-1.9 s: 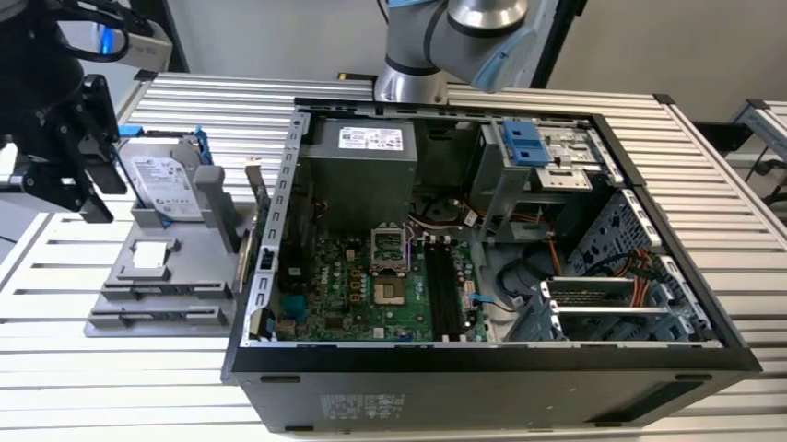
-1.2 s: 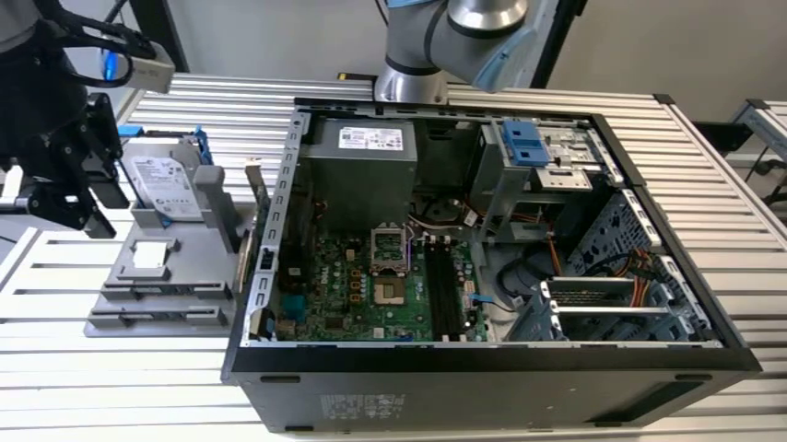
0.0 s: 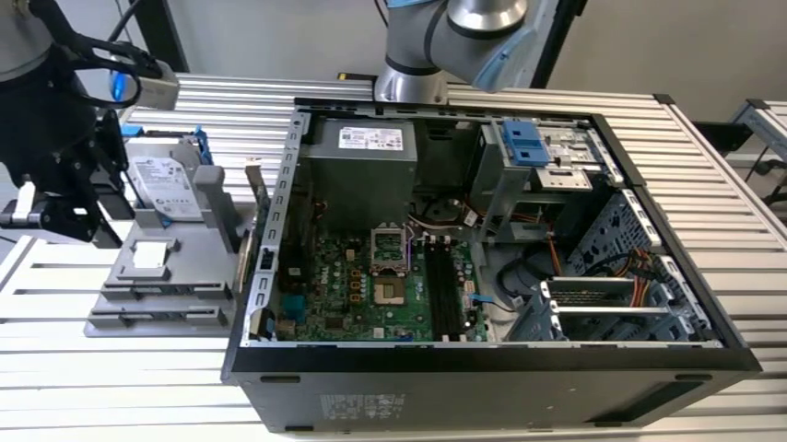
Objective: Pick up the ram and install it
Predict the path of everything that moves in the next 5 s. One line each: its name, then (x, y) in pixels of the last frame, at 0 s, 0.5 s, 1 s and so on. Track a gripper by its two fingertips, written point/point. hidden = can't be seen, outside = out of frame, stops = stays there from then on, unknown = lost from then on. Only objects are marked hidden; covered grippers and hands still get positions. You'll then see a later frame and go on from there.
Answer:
gripper: (127, 190)/(95, 262) (130, 196)/(98, 267) (133, 202)/(102, 272) (136, 208)/(106, 279) (138, 217)/(109, 288) (140, 225)/(111, 296) (143, 232)/(115, 303) (146, 237)/(118, 308) (149, 243)/(122, 313) (151, 249)/(124, 319) (152, 256)/(126, 326)

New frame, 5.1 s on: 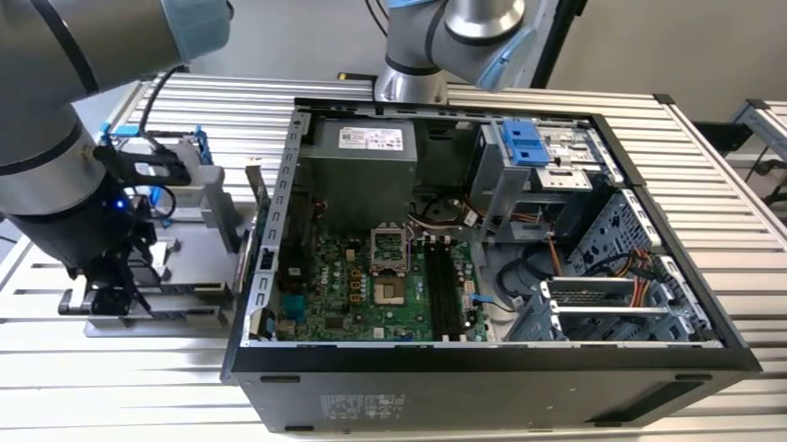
gripper: (153, 258)/(126, 328) (155, 265)/(129, 335) (158, 270)/(132, 340) (161, 273)/(136, 342) (164, 274)/(140, 342) (165, 276)/(140, 344) (164, 277)/(140, 345) (164, 278)/(140, 346) (156, 315)/(156, 315) (156, 315)/(156, 315) (151, 308)/(151, 308)

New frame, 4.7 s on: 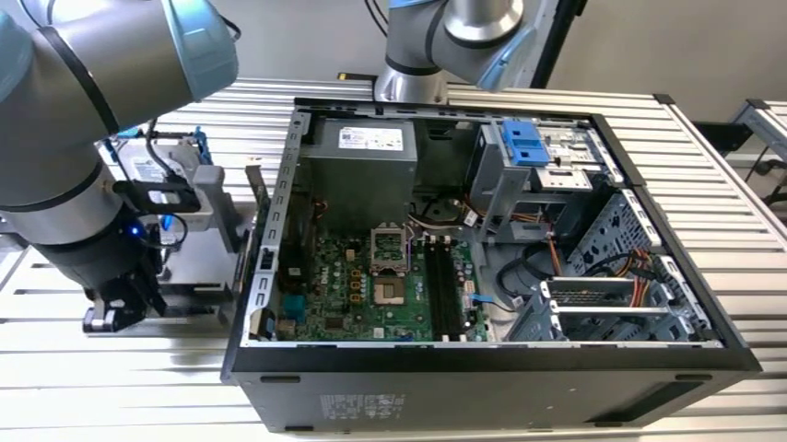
RAM stick: (155, 312) (151, 307) (146, 301) (141, 295) (137, 290) (133, 286) (128, 279) (123, 272) (118, 265) (110, 254) (102, 243)
gripper: (154, 312)/(154, 312) (150, 306)/(150, 306) (147, 302)/(147, 302) (143, 297)/(143, 297) (139, 291)/(139, 291) (135, 286)/(135, 286) (129, 278)/(129, 278) (125, 273)/(125, 273) (120, 265)/(120, 265) (113, 256)/(113, 256) (103, 243)/(103, 243)

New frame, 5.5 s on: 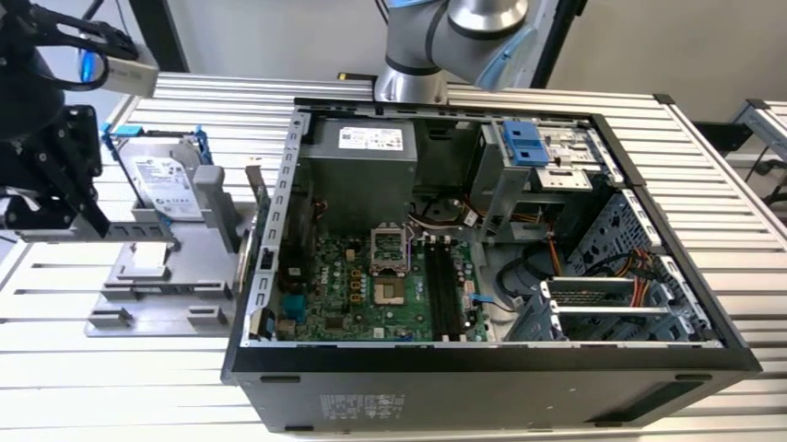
RAM stick: (95, 232) (85, 219) (78, 209) (77, 206) (94, 205) (117, 205) (139, 205) (162, 206) (184, 206) (205, 206) (225, 207)
gripper: (96, 232)/(96, 232) (88, 219)/(88, 219) (78, 204)/(78, 204) (77, 203)/(77, 203) (94, 203)/(94, 203) (119, 203)/(119, 203) (146, 204)/(146, 204) (164, 204)/(164, 204) (184, 204)/(184, 204) (211, 204)/(211, 204) (236, 205)/(236, 205)

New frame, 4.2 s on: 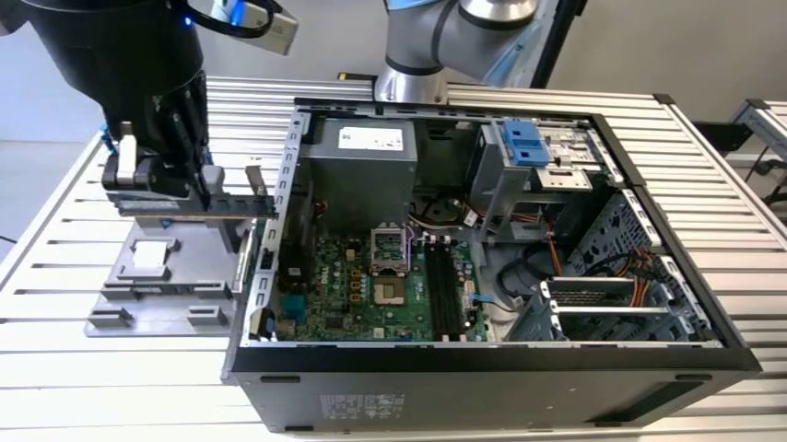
RAM stick: (193, 206) (213, 207) (233, 207) (254, 207) (274, 207) (290, 207) (316, 207) (341, 207) (366, 207) (385, 207) (404, 207)
gripper: (192, 204)/(192, 204) (220, 205)/(220, 205) (243, 205)/(243, 205) (263, 205)/(263, 205) (281, 205)/(281, 205) (294, 206)/(294, 206) (318, 206)/(318, 206) (345, 206)/(345, 206) (370, 206)/(370, 206) (391, 207)/(391, 207) (406, 207)/(406, 207)

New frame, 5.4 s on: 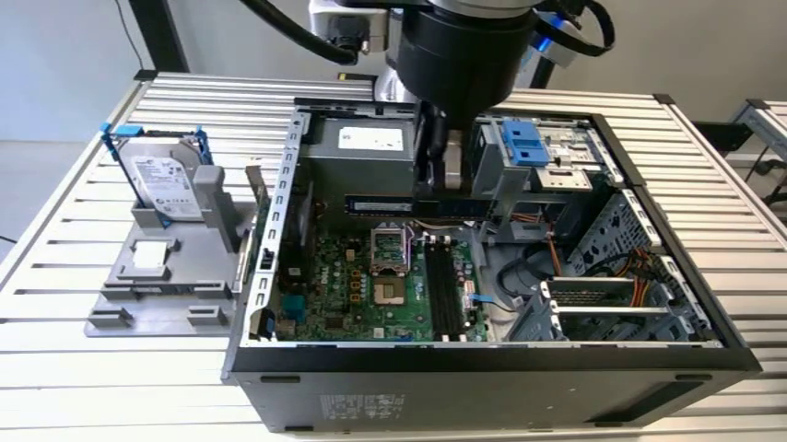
RAM stick: (419, 207) (443, 207) (465, 207) (482, 207) (488, 206) (487, 198) (484, 188) (482, 179) stops
gripper: (422, 207)/(422, 207) (445, 207)/(445, 207) (466, 207)/(466, 207) (483, 207)/(483, 207) (491, 207)/(491, 207) (490, 201)/(490, 201) (486, 188)/(486, 188) (484, 178)/(484, 178) stops

